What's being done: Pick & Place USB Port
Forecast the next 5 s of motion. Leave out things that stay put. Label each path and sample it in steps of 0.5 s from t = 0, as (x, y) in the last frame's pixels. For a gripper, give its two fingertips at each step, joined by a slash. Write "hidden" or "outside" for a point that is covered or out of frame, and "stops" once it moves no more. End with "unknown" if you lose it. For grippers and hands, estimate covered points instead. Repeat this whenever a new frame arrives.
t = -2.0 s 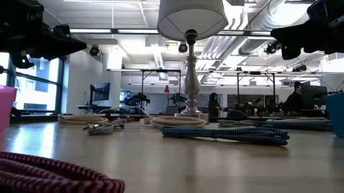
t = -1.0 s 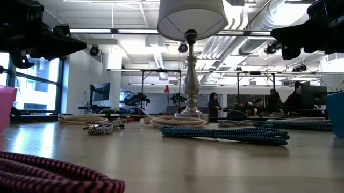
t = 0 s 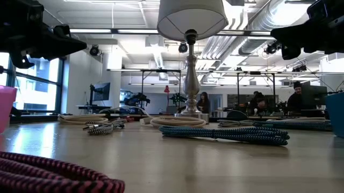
robot's right gripper: (272, 32)/(272, 32) (272, 32)/(272, 32) (270, 26)/(270, 26) (276, 6)/(276, 6) (263, 24)/(262, 26) (277, 47)/(274, 47) (300, 84)/(295, 82) (313, 95)/(305, 95) (309, 109)/(301, 108) (311, 117)/(303, 116) (304, 120)/(298, 119)

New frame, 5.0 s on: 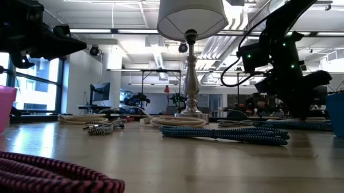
beige coiled cable: (297, 120) (289, 120) (286, 94) (282, 69) (287, 48) (325, 42) (341, 68) hidden hidden hidden hidden
black-and-white braided cable: (236, 123) (235, 123) (233, 123) (231, 123) stops
robot's right gripper: (304, 120)/(298, 119) (297, 120)/(296, 119) (299, 112)/(299, 112) (283, 74)/(283, 74) (310, 25)/(310, 25) outside outside stops

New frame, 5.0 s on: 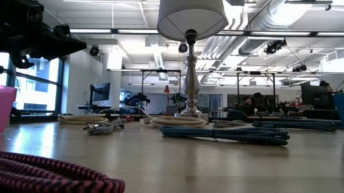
teal braided cable: (295, 125) (295, 125) (295, 125) (295, 125) (295, 125) (295, 125) (295, 125) (295, 125) (295, 125) (294, 125) (256, 100)
robot's left gripper: (85, 47)/(85, 47) (85, 47)/(85, 47) (85, 47)/(85, 47) (85, 46)/(85, 46) (85, 46)/(85, 46) (85, 41)/(79, 42) (87, 40)/(78, 43) (87, 42)/(79, 44) (87, 42)/(79, 45) (86, 43)/(80, 44) (85, 35)/(76, 33)
robot's right gripper: outside outside outside (300, 36)/(294, 36) (245, 61)/(244, 58) (257, 68)/(257, 65) (277, 95)/(279, 93) (282, 114)/(284, 112) (283, 132)/(286, 130) (282, 131)/(282, 130) (243, 98)/(243, 98)

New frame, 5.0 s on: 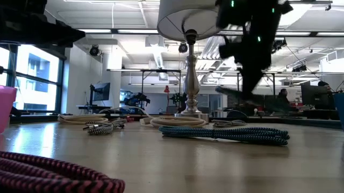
teal braided cable: (256, 100) (190, 23) (175, 26) (162, 29) (161, 30) (161, 31) (156, 35) (127, 38) (73, 28) (35, 15) hidden
robot's left gripper: (85, 35)/(76, 33) (94, 19)/(83, 14) (105, 13)/(93, 6) (126, 7)/outside (143, 5)/outside outside outside outside (75, 1)/(74, 1) outside outside
robot's right gripper: (243, 98)/(243, 98) (183, 23)/(183, 24) (158, 22)/(158, 23) (152, 19)/(152, 20) (150, 22)/(150, 22) (151, 23)/(151, 24) (151, 23)/(152, 25) (156, 27)/(158, 29) (158, 31)/(161, 33) (163, 40)/(165, 41) (161, 38)/(163, 40)

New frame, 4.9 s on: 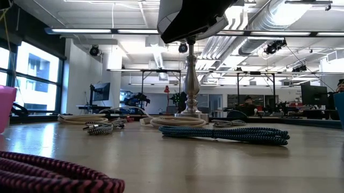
robot's left gripper: outside outside outside (20, 5)/outside outside (86, 5)/(84, 9) (87, 10)/(84, 15) stops
robot's right gripper: (162, 38)/(164, 41) (161, 37)/(164, 40) (161, 37)/(163, 40) (169, 51)/(172, 50) (181, 68)/(181, 69) (187, 79)/(185, 78) (206, 98)/(202, 93) (227, 104)/(222, 100) (229, 109)/(225, 107) (228, 116)/(224, 112) (229, 122)/(226, 119)

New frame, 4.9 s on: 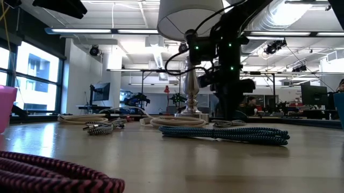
black-and-white braided cable: (229, 123) (234, 124) (246, 116) (221, 49) (208, 32) (194, 15) (179, 11) (170, 14) (167, 15) (155, 24) (78, 24)
robot's left gripper: (86, 12)/(83, 16) (86, 13)/(82, 17) (89, 17)/(86, 21) outside outside outside outside outside outside outside outside
robot's right gripper: (229, 119)/(225, 117) (230, 129)/(229, 128) (238, 117)/(238, 116) (212, 46)/(212, 46) outside outside outside outside outside outside (172, 7)/(172, 5)

